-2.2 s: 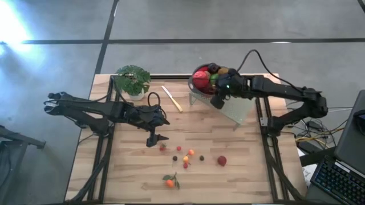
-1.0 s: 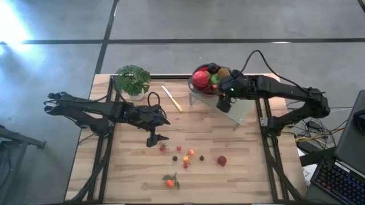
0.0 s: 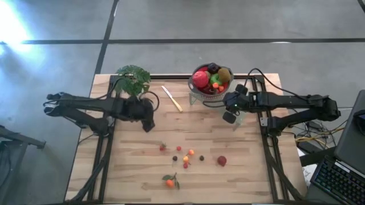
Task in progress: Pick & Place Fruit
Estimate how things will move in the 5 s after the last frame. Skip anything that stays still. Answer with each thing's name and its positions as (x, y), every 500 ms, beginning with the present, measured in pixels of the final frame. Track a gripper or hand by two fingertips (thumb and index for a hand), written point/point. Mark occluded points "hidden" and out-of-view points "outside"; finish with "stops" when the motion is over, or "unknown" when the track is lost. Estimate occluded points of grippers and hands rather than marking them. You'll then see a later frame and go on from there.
red strawberry: hidden hidden hidden hidden hidden hidden hidden hidden (178, 129) (191, 130) (200, 132)
robot's left gripper: (145, 108)/(153, 119) (138, 112)/(149, 120) (142, 118)/(152, 126) (142, 120)/(151, 128) (145, 120)/(153, 129) (146, 123)/(151, 129) (148, 124)/(151, 129) (160, 125)/(163, 129) (181, 131)/(182, 135) (192, 129)/(190, 133) (202, 133)/(200, 137)
robot's right gripper: (224, 104)/(226, 101) (223, 104)/(225, 100) (222, 104)/(225, 99) (222, 104)/(225, 99) (223, 103)/(224, 100) (223, 103)/(224, 101) (223, 104)/(224, 100) (213, 119)/(213, 114) (209, 140)/(207, 135) (207, 141)/(205, 133) (207, 139)/(204, 129)

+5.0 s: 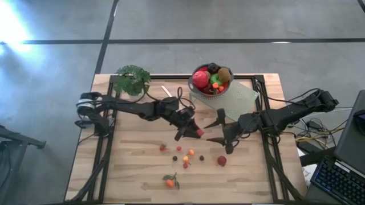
red strawberry: (200, 132) (202, 133) (205, 133) (207, 133) (208, 130) (212, 113) (216, 86) (214, 86) (216, 88) (218, 90) (220, 90)
robot's left gripper: (202, 133)/(200, 137) (210, 135)/(208, 139) (210, 134)/(208, 138) (210, 133)/(208, 137) (210, 132)/(205, 141) (201, 127)/(198, 138) (197, 117)/(197, 129) (188, 112)/(188, 124) (180, 108)/(181, 121) (180, 109)/(181, 122) (176, 113)/(176, 126)
robot's right gripper: (207, 139)/(204, 129) (207, 138)/(205, 128) (207, 137)/(205, 131) (207, 137)/(205, 131) (207, 136)/(206, 131) (211, 114)/(212, 108) (215, 88)/(217, 83) (212, 83)/(214, 78) (220, 87)/(222, 82) (220, 88)/(223, 81) (220, 104)/(221, 98)

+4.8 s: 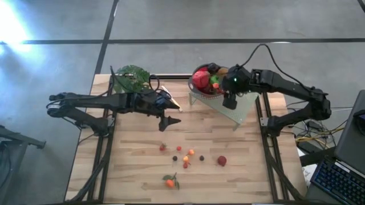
red strawberry with green leaves: (163, 147) (163, 147) (163, 147) (163, 147) hidden hidden hidden hidden (178, 150) stops
red cherry: (179, 148) (179, 148) (179, 148) (179, 148) (179, 148) (179, 148) (179, 148) (179, 148) (187, 143) stops
robot's left gripper: (179, 108)/(181, 121) (166, 123)/(168, 137) (161, 137)/(164, 151) (160, 139)/(164, 152) (162, 140)/(165, 152) (163, 143)/(165, 153) (165, 143)/(167, 147) (170, 144)/(171, 147) (171, 141)/(171, 144) (171, 139)/(172, 145) (176, 140)/(178, 150)
robot's right gripper: (220, 93)/(222, 87) (220, 119)/(220, 113) (220, 123)/(221, 117) (221, 124)/(222, 117) (220, 124)/(221, 117) (220, 123)/(220, 118) (213, 124)/(214, 119) (206, 145)/(204, 138) (205, 150)/(202, 143) stops

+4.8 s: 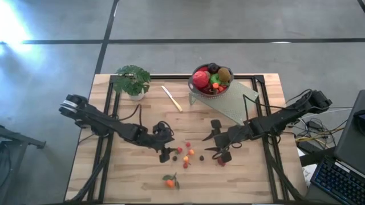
red strawberry with green leaves: (179, 150) (179, 150) (179, 150) (179, 150) (183, 146) (188, 142) (192, 139) (196, 137) (198, 135) (199, 134) (203, 119)
robot's left gripper: (174, 139)/(176, 149) (178, 143)/(180, 152) (178, 145)/(181, 154) (177, 145)/(180, 153) (178, 144)/(179, 149) (185, 141)/(186, 146) (194, 139)/(194, 144) (199, 135)/(198, 140) (200, 133)/(199, 138) (200, 132)/(199, 138) (198, 131)/(197, 142)
robot's right gripper: (205, 149)/(203, 142) (207, 143)/(206, 136) (208, 142)/(208, 135) (208, 140)/(207, 133) (208, 140)/(207, 133) (203, 148)/(201, 139) (199, 144)/(198, 135) (197, 143)/(196, 132) (197, 139)/(196, 133) (197, 138)/(197, 132) (199, 126)/(200, 121)

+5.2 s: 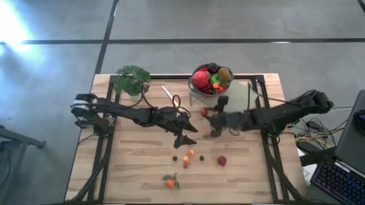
red strawberry with green leaves: (204, 112) (209, 93) (213, 81) hidden hidden (218, 81) stops
robot's left gripper: (197, 131)/(196, 143) (196, 132)/(195, 143) (196, 132)/(195, 143) (196, 133)/(195, 144) (195, 133)/(194, 145) (193, 123)/(193, 135) (188, 116)/(187, 128) (188, 132)/(185, 145) (190, 136)/(188, 149) (185, 136)/(184, 148) (185, 139)/(184, 145)
robot's right gripper: (202, 114)/(203, 109) (207, 96)/(209, 91) (211, 84)/(213, 79) (213, 80)/(215, 75) (212, 82)/(215, 74) (219, 98)/(221, 89) (222, 109)/(224, 103) (223, 108)/(224, 104) (224, 111)/(225, 108) stops

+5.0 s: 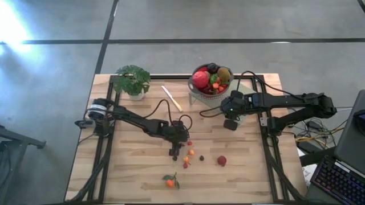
red cherry: (189, 143) (189, 143) (193, 133) (197, 104) (195, 72) (196, 62) (201, 66) (204, 69) stops
human hand: outside outside outside outside outside outside (143, 204)/(151, 198) (149, 204)/(158, 196) (155, 204)/(164, 197) (155, 204)/(164, 199) (146, 204)/(152, 201)
robot's left gripper: (185, 139)/(184, 145) (184, 141)/(184, 141) (187, 131)/(187, 131) (194, 100)/(194, 100) (189, 69)/(189, 70) (189, 58)/(189, 58) (194, 62)/(194, 62) (198, 65)/(198, 65) (201, 69)/(200, 70) (202, 67)/(199, 72) (197, 60)/(194, 65)
robot's right gripper: (223, 114)/(224, 110) (224, 113)/(224, 111) (229, 110)/(229, 110) (234, 100)/(234, 100) (234, 85)/(234, 85) stops

